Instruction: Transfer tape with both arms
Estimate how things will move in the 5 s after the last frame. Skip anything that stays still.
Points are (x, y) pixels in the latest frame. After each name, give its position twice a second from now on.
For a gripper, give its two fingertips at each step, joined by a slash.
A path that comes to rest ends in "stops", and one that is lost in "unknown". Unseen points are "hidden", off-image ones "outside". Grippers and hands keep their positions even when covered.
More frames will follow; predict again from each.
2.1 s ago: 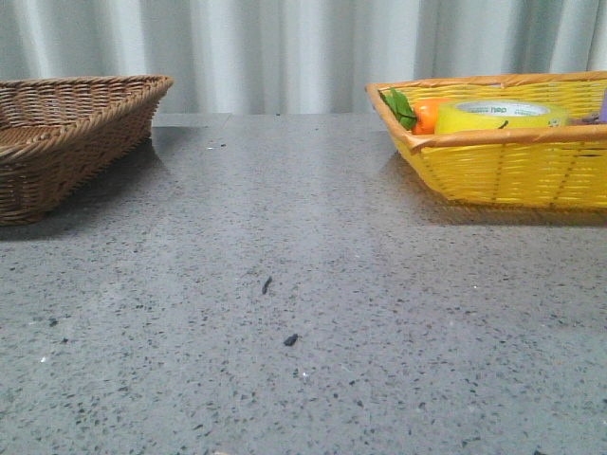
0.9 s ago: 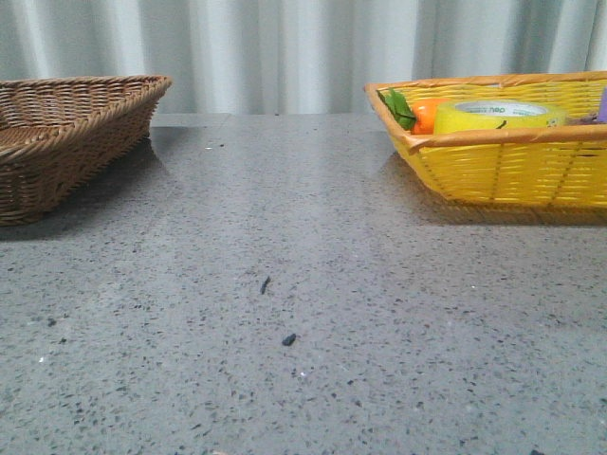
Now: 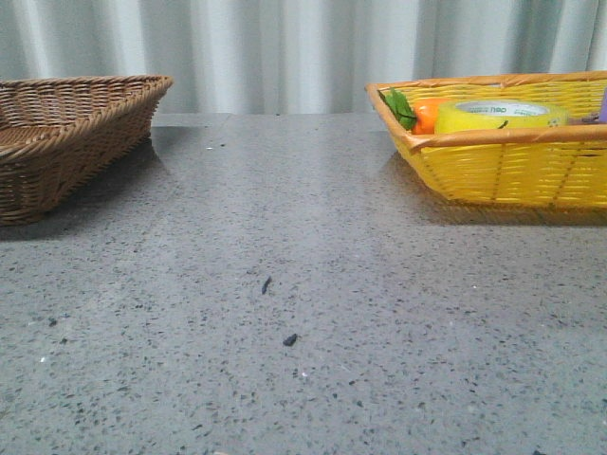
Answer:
yellow tape roll: (502, 138) (502, 138) (502, 138) (502, 138) (502, 138) (502, 138) (521, 140) (454, 145) (367, 151) (279, 157) (279, 157)
right gripper: outside outside outside outside outside (478, 47)/(532, 50) (459, 112)/(493, 106) (384, 97)/(425, 93) (294, 61)/(351, 61) (205, 26)/(277, 30) outside

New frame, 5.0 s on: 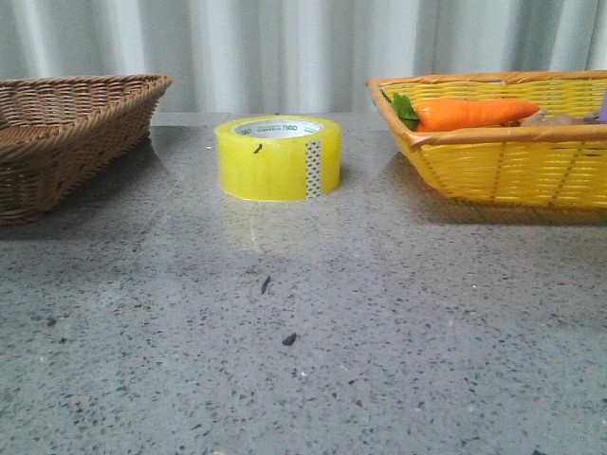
yellow tape roll: (279, 157) (279, 157) (281, 157) (299, 128) hidden (0, 70) (0, 140) stops
left gripper: outside outside (214, 151)/(278, 137) (238, 105)/(266, 101) outside outside outside outside outside outside outside

